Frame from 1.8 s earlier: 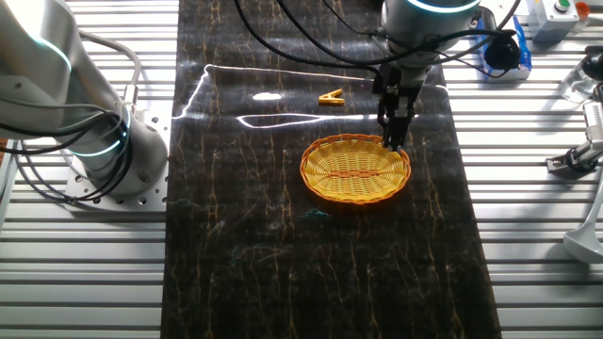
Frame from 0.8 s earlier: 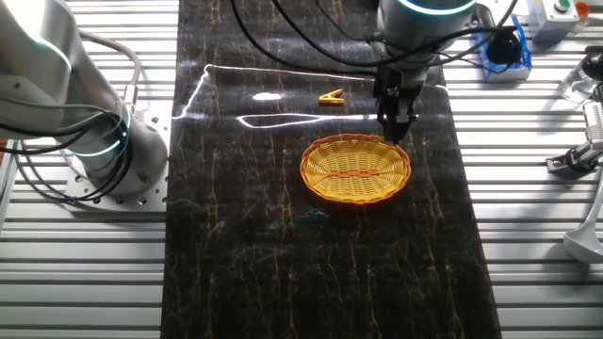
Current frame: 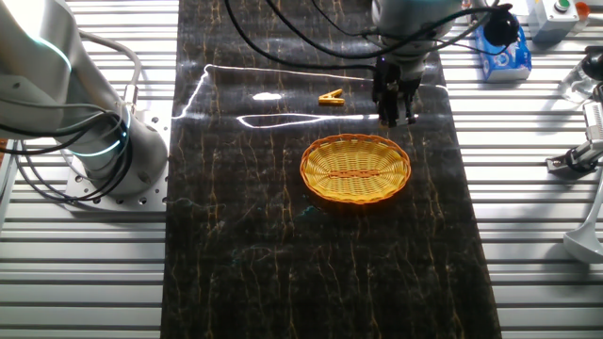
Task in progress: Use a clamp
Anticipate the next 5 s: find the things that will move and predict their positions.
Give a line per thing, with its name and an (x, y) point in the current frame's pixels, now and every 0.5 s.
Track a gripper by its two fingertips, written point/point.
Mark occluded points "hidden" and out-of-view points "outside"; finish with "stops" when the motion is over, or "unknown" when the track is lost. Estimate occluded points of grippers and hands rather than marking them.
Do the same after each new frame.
gripper: (384, 124)/(384, 125) (385, 124)/(385, 124) (383, 125)/(383, 125) (379, 128)/(381, 133) (374, 119)/(384, 143) (376, 122)/(383, 140) (377, 122)/(384, 140) (376, 127)/(381, 136) (375, 127)/(380, 136) (374, 114)/(379, 123) (359, 83)/(367, 99)

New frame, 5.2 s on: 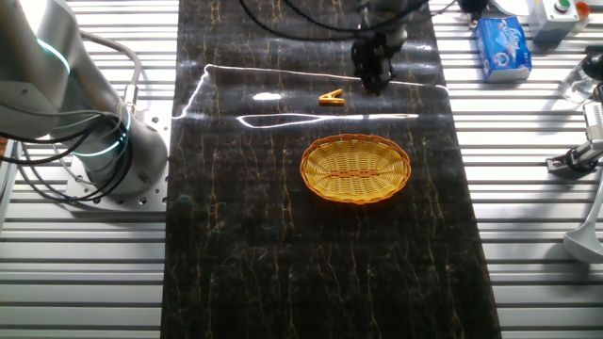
gripper: (358, 75)/(365, 90) (348, 77)/(354, 93) (339, 79)/(347, 100) (338, 79)/(347, 101) (340, 83)/(346, 98) (340, 83)/(346, 98) (339, 85)/(347, 107) (338, 86)/(346, 107) (337, 91)/(343, 106) stops

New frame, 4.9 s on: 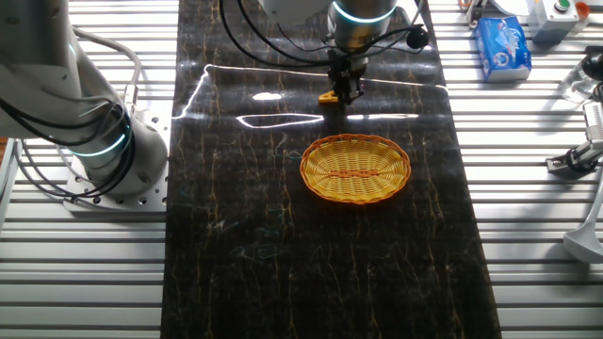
yellow clothespin clamp: (331, 97) (331, 96) (332, 95) (342, 97) (350, 102) (358, 108) (367, 112) (369, 105) (377, 107) (379, 109) (381, 110)
gripper: (337, 92)/(342, 106) (339, 97)/(340, 101) (340, 95)/(342, 99) (351, 96)/(354, 100) (360, 101)/(363, 104) (364, 109)/(368, 111) (374, 110)/(377, 113) (379, 103)/(382, 107) (384, 107)/(387, 111) stops

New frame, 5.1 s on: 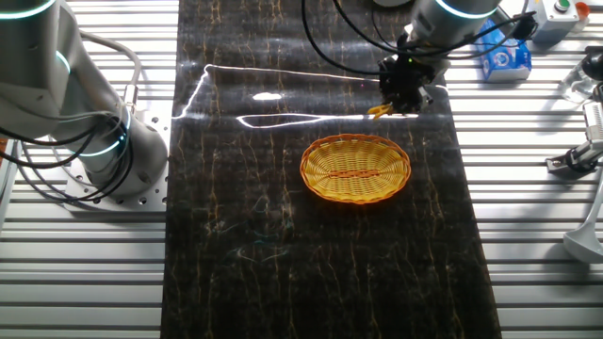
yellow clothespin clamp: (382, 110) (384, 114) (387, 118) (392, 121) (390, 121) (390, 131) (395, 131) (393, 132) (392, 132) (389, 133) (385, 136)
gripper: (387, 110)/(390, 114) (388, 114)/(391, 118) (394, 120)/(397, 124) (399, 119)/(402, 123) (397, 120)/(400, 125) (397, 128)/(400, 132) (401, 128)/(404, 132) (400, 129)/(404, 133) (401, 128)/(404, 132) (400, 129)/(402, 134) (397, 132)/(400, 137)

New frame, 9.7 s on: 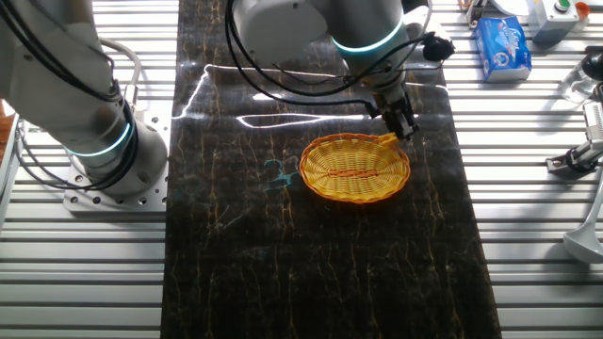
yellow clothespin clamp: (389, 139) (391, 138) (394, 136) (396, 134) (397, 134) (396, 140) (395, 141) (399, 127) (399, 130) (399, 132) (399, 135)
gripper: (404, 133)/(406, 137) (408, 129)/(410, 133) (412, 130)/(414, 134) (411, 126)/(413, 130) (415, 129)/(417, 132) (411, 139)/(413, 142) (412, 127)/(414, 131) (416, 118)/(418, 123) (408, 124)/(410, 129) (411, 130)/(414, 135) (410, 129)/(414, 134)

